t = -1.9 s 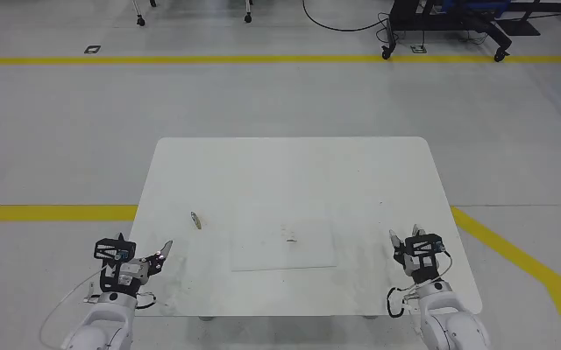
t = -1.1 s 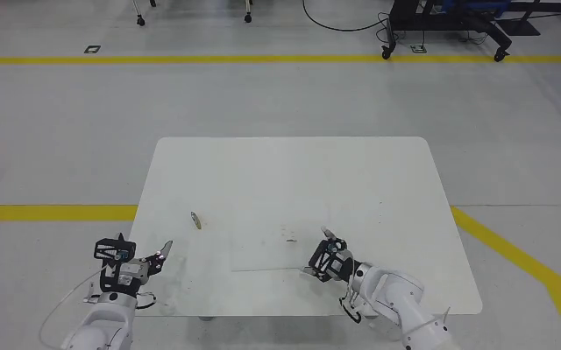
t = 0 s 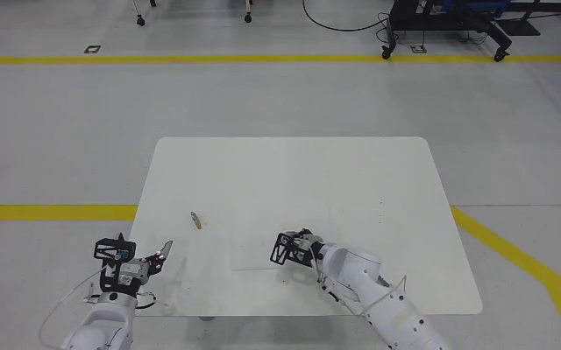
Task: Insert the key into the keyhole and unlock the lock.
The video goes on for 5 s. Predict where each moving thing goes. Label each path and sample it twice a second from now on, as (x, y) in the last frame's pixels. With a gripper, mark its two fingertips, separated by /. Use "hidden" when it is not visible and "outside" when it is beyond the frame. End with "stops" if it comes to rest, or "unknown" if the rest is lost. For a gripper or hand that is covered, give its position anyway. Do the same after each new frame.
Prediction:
small metal key: hidden (299, 229) (304, 228) (306, 223) (304, 226) (304, 227) (306, 227) (307, 227) (316, 225) (322, 220) (302, 227)
white paper sheet: (283, 235) (292, 233) (295, 227) (297, 223) (297, 225) (296, 226) (296, 228) (296, 229) stops
robot's left gripper: (117, 236)/(174, 244) (117, 236)/(174, 244) (117, 236)/(174, 244) (117, 236)/(174, 244) (159, 222)/(213, 244) (230, 226)/(270, 261) (241, 218)/(277, 253) (250, 224)/(282, 259) (246, 218)/(286, 249) (250, 219)/(287, 247) (282, 223)/(293, 235)
robot's right gripper: (286, 238)/(286, 237) (297, 229)/(298, 229) (303, 221)/(304, 221) (302, 218)/(303, 218) (301, 223)/(301, 223) (303, 222)/(304, 221) (301, 226)/(301, 226) (302, 228)/(302, 228) (320, 215)/(320, 215) (326, 211)/(326, 211) (305, 217)/(305, 217)

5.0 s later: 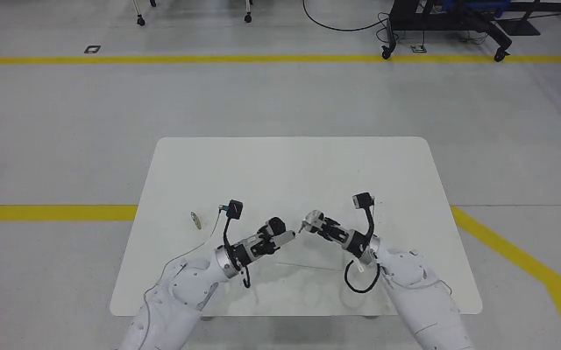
small metal key: (302, 227) (302, 227) (301, 228) (300, 240) (301, 248) (302, 254) (303, 258) (306, 247) (314, 228) (327, 201) (330, 196)
robot's left gripper: (282, 223)/(293, 235) (299, 228)/(305, 232) (300, 229)/(300, 229) (294, 236)/(295, 236) (302, 257)/(302, 257) (303, 257)/(303, 257) (300, 256)/(300, 256) (291, 246)/(297, 253) (237, 226)/(262, 249) (190, 210)/(236, 215) (169, 225)/(218, 221)
robot's right gripper: (305, 217)/(305, 217) (303, 218)/(303, 218) (302, 219)/(302, 219) (315, 224)/(315, 222) (306, 249)/(308, 244) (303, 257)/(303, 256) (301, 263)/(301, 263) (304, 256)/(304, 256) (323, 223)/(323, 223) (331, 200)/(331, 200) (330, 201)/(331, 201)

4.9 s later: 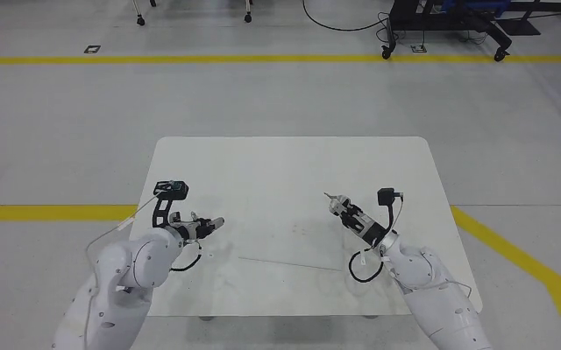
small metal key: (330, 196) (330, 196) (330, 196) (330, 196) (330, 196) (330, 196) (337, 182) (328, 174) (327, 172) (343, 165) (350, 162)
brass padlock: (196, 220) hidden hidden hidden (233, 211) (270, 202) (283, 196) (305, 196) (302, 194) (292, 188) (287, 187)
robot's left gripper: (177, 220)/(226, 220) (177, 225)/(209, 216) (177, 218)/(203, 210) (195, 217)/(196, 217) (215, 204)/(215, 204) (275, 195)/(276, 195) (276, 195)/(276, 195) (307, 193)/(307, 193) (308, 191)/(308, 191) (292, 179)/(292, 178) (292, 179)/(292, 179)
robot's right gripper: (330, 201)/(331, 201) (330, 201)/(331, 201) (330, 201)/(331, 201) (330, 201)/(331, 201) (330, 201)/(331, 201) (330, 201)/(331, 201) (339, 187)/(339, 187) (329, 177)/(329, 177) (314, 187)/(314, 187) (349, 168)/(349, 168) (350, 168)/(350, 168)

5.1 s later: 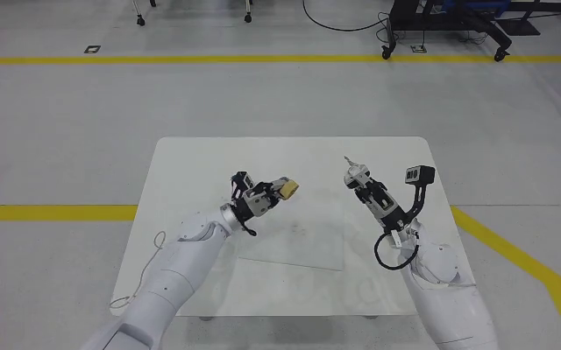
small metal key: (350, 162) (328, 191) (323, 200) (320, 205) (314, 208) (309, 205) stops
brass padlock: (287, 187) (289, 190) (291, 189) (295, 189) (298, 188) (299, 190) (299, 190) (296, 186) (296, 188) (299, 191) (300, 192)
robot's left gripper: (290, 180)/(290, 180) (299, 184)/(299, 183) (300, 182)/(300, 182) (306, 182)/(305, 182) (304, 179)/(303, 179) (304, 181)/(304, 181) (305, 182)/(305, 181) (302, 179)/(302, 179) (299, 181)/(299, 180) (304, 184)/(304, 184) (305, 185)/(305, 184)
robot's right gripper: (350, 168)/(350, 168) (329, 196)/(329, 196) (323, 207)/(323, 207) (322, 208)/(322, 208) (315, 213)/(315, 214) (307, 208)/(307, 208) (309, 203)/(309, 204) (306, 205)/(306, 205) (308, 207)/(308, 207) stops

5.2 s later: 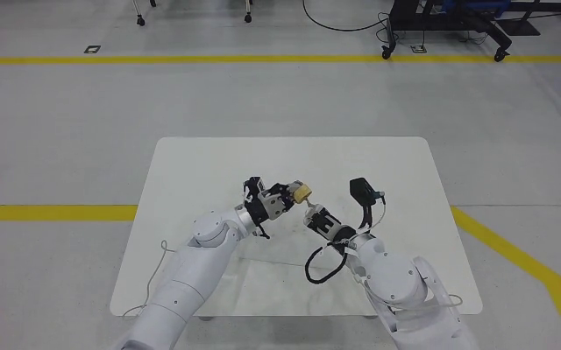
robot's right gripper: (306, 210)/(306, 210) (307, 210)/(307, 210) (307, 210)/(308, 211) (310, 211)/(310, 211) (307, 211)/(308, 212) (306, 207)/(309, 210) (309, 202)/(322, 215) (314, 208)/(314, 209) (316, 204)/(316, 205) (310, 192)/(328, 220) (309, 192)/(310, 212)

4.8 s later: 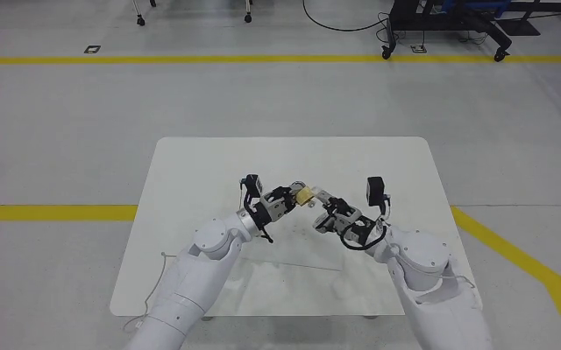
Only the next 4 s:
small metal key: (310, 203) (310, 201) (311, 201) (317, 202) (314, 200) (306, 231) (296, 246) (289, 251) (289, 251)
brass padlock: (302, 193) (302, 192) (303, 192) (307, 194) (301, 194) (296, 223) (288, 235) (283, 239) (283, 239)
robot's left gripper: (306, 185)/(306, 185) (304, 183)/(304, 183) (307, 184)/(306, 184) (309, 188)/(309, 188) (302, 186)/(302, 186) (296, 217)/(296, 217) (283, 234)/(290, 228) (222, 217)/(249, 196) (183, 207)/(221, 189)
robot's right gripper: (314, 187)/(318, 220) (309, 200)/(309, 201) (308, 199)/(308, 199) (316, 198)/(316, 199) (323, 197)/(322, 200) (348, 171)/(328, 222) (349, 171)/(328, 223) (367, 154)/(349, 193) (413, 133)/(411, 151)

